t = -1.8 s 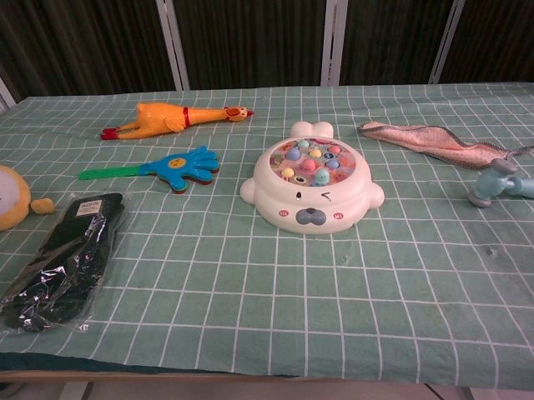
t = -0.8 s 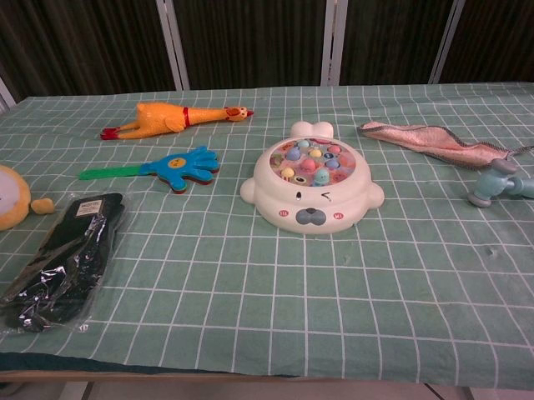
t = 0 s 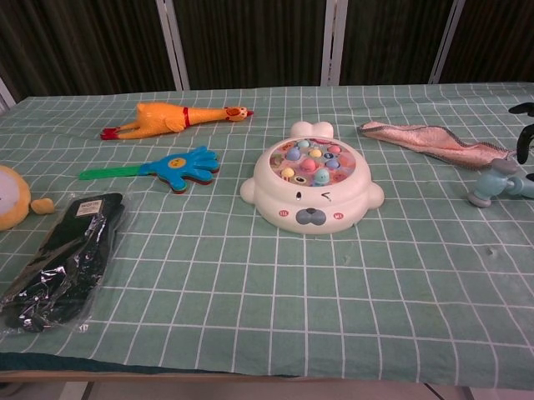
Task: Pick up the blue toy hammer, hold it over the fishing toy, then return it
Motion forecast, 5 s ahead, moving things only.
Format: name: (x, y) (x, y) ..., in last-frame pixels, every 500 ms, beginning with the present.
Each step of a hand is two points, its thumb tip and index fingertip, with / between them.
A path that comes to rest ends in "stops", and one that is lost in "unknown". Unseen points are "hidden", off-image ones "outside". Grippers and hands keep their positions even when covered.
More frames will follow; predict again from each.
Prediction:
blue toy hammer: (511, 185) (508, 182) (507, 181) (508, 182) (508, 183) (508, 185) (509, 187) (508, 187) (500, 168) (451, 118) (373, 114)
right robot hand: (526, 177)/(522, 162) (508, 186)/(504, 172) (504, 188)/(502, 173) (503, 188)/(500, 171) (502, 189)/(498, 170) (502, 191)/(501, 174) (500, 194)/(506, 181) (499, 195)/(506, 183) (491, 174)/(498, 162) (442, 125)/(448, 110) (364, 122)/(364, 106)

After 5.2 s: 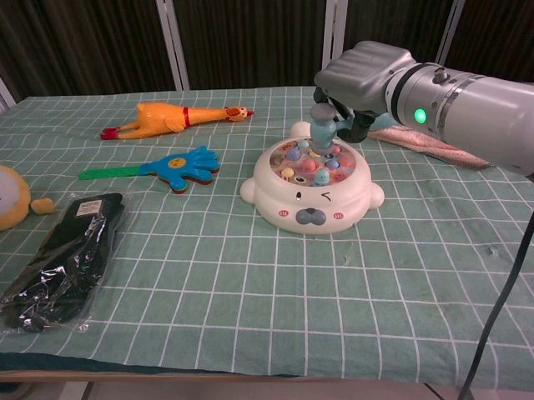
blue toy hammer: (347, 126) (344, 142) (345, 150) (342, 144) (335, 138) (335, 124) (326, 121) (318, 125) (390, 119) (489, 157) (490, 186)
right robot hand: (337, 133)/(334, 118) (337, 147)/(332, 131) (337, 157)/(333, 140) (336, 150)/(332, 133) (327, 148)/(323, 133) (326, 132)/(322, 117) (316, 128)/(313, 113) (309, 132)/(306, 117) (381, 125)/(389, 110) (477, 163)/(486, 150) (478, 190)/(487, 177)

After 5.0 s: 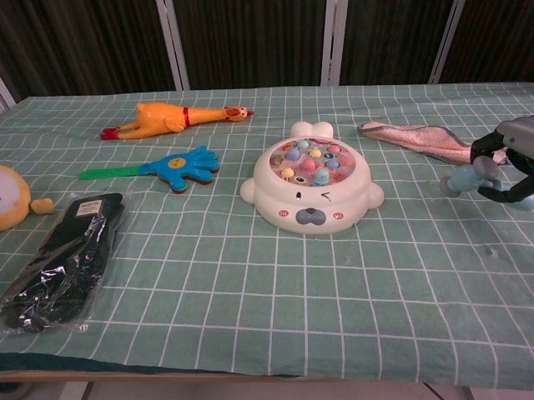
blue toy hammer: (490, 186) (485, 194) (486, 197) (491, 196) (491, 194) (490, 194) (483, 195) (486, 198) (495, 201) (496, 192) (496, 189)
right robot hand: (478, 190)/(487, 177) (474, 198)/(484, 186) (474, 202)/(489, 190) (480, 206)/(499, 191) (485, 201)/(515, 184) (483, 200)/(514, 183) (469, 197)/(487, 187) (471, 199)/(486, 189) (482, 201)/(498, 192) (485, 193)/(505, 183) (485, 189)/(507, 179)

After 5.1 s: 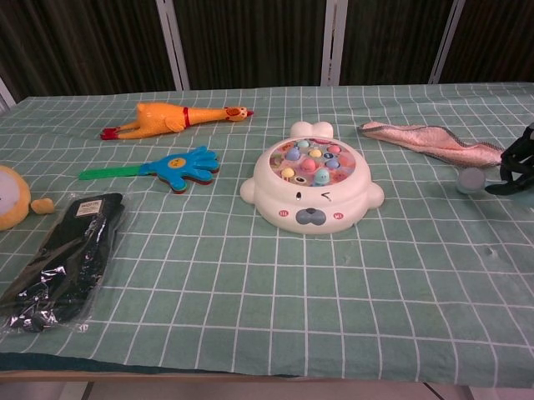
blue toy hammer: (496, 189) (505, 183) (512, 180) stops
right robot hand: (485, 188)/(507, 178) (498, 185)/(519, 178) (512, 182)/(532, 176) (511, 182)/(532, 176) (511, 182)/(530, 177) (511, 182)/(528, 177) (512, 182)/(527, 177) (514, 180)/(531, 175) (510, 178)/(532, 171) (514, 172)/(532, 163) outside

